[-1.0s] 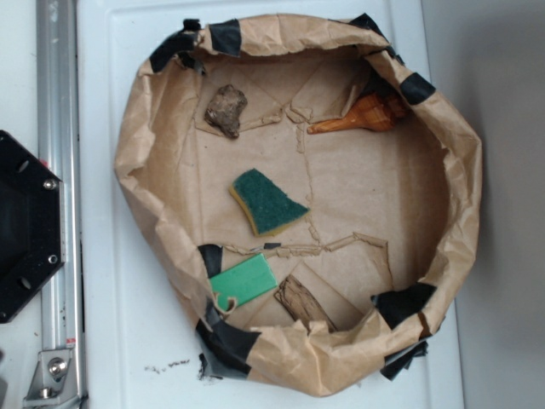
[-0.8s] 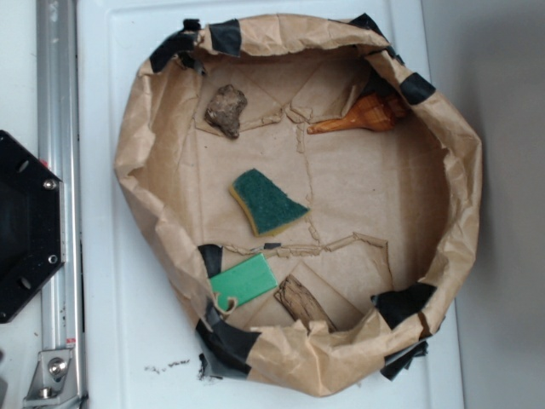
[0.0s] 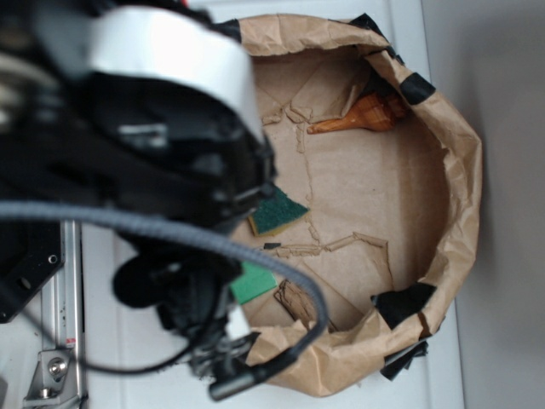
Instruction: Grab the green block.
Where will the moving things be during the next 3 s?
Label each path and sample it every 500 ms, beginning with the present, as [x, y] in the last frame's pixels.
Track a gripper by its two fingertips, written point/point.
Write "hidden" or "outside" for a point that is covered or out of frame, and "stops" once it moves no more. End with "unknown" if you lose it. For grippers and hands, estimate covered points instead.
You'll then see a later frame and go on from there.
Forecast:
green block: [243, 282] [243, 282] [243, 282] [243, 281] [243, 279] [237, 270] [269, 199]
black robot gripper: [141, 222]/[220, 332] [185, 185]/[247, 277] [232, 172]/[288, 256] [226, 222]/[267, 294] [226, 247]/[255, 308] [224, 249]/[248, 295] [254, 178]/[275, 225]

